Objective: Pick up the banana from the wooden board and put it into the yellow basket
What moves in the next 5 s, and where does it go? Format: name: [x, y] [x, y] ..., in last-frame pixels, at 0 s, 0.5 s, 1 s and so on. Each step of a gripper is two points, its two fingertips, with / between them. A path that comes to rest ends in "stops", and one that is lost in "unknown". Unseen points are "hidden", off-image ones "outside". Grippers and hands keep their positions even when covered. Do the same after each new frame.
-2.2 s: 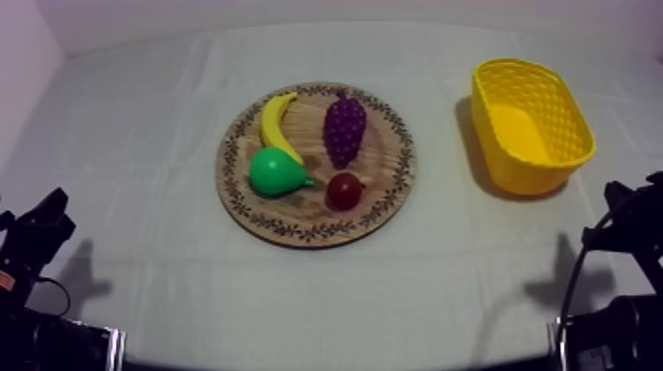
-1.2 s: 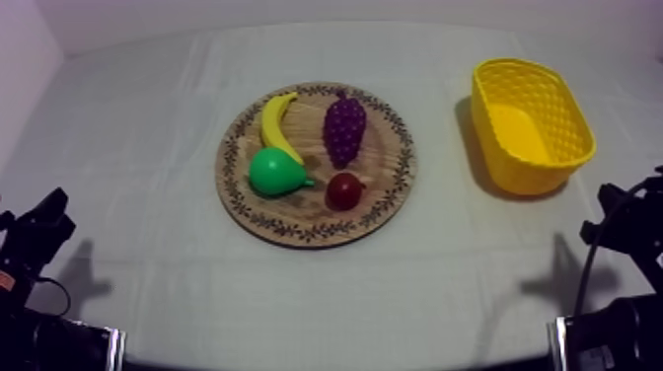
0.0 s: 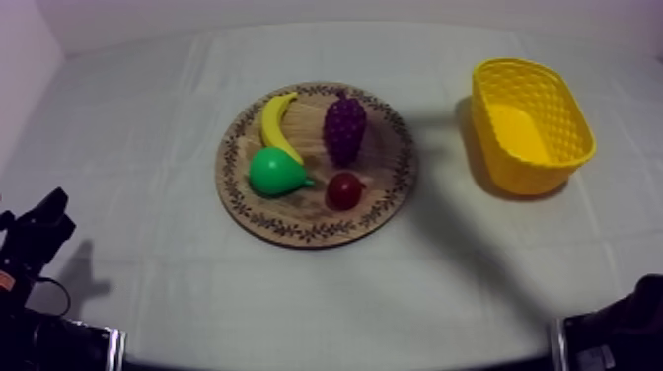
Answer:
robot's right gripper: outside [271, 68]/[276, 66] [245, 62]/[251, 61] [265, 71]/[271, 70] [267, 86]/[273, 85] [235, 102]/[303, 88] [234, 103]/[305, 89] [240, 126]/[304, 112] [241, 137]/[301, 122] [243, 137]/[288, 127] [258, 137]/[284, 131]

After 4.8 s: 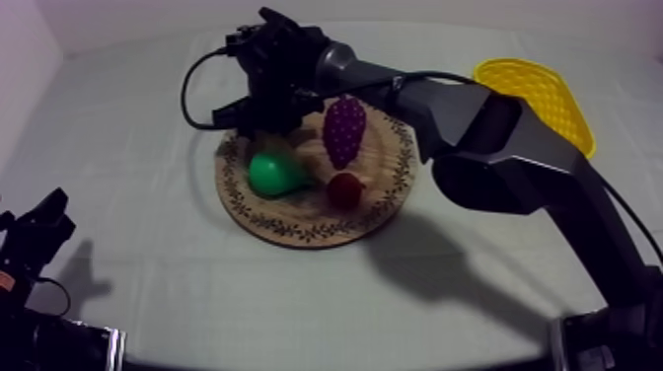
yellow banana: [272, 127] [277, 129] [283, 91] [348, 74] [452, 69] [555, 64] [548, 83] [541, 101] [535, 116] [527, 129] [522, 134]
robot's right gripper: [250, 137]/[283, 129] [261, 139]/[284, 133] [259, 101]/[285, 97] [325, 18]/[354, 18] outside [530, 49]/[556, 55] [519, 73]/[544, 79] [516, 96]/[541, 101] [515, 111]/[539, 116] [507, 114]/[536, 119] [522, 108]/[537, 112]

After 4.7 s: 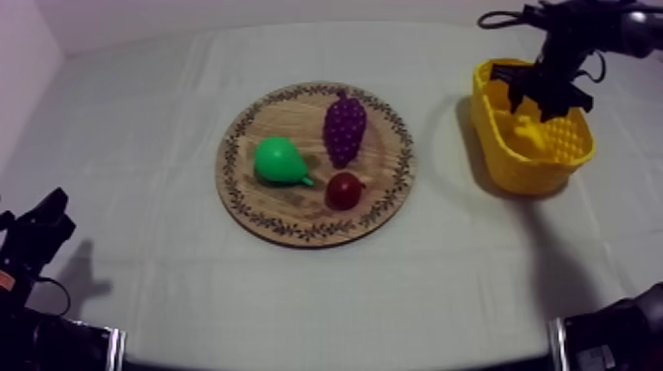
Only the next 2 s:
robot's right gripper: [505, 111]/[538, 117] [541, 105]/[545, 107] [541, 91]/[542, 91] [603, 152]/[604, 152] [608, 187]/[609, 187]

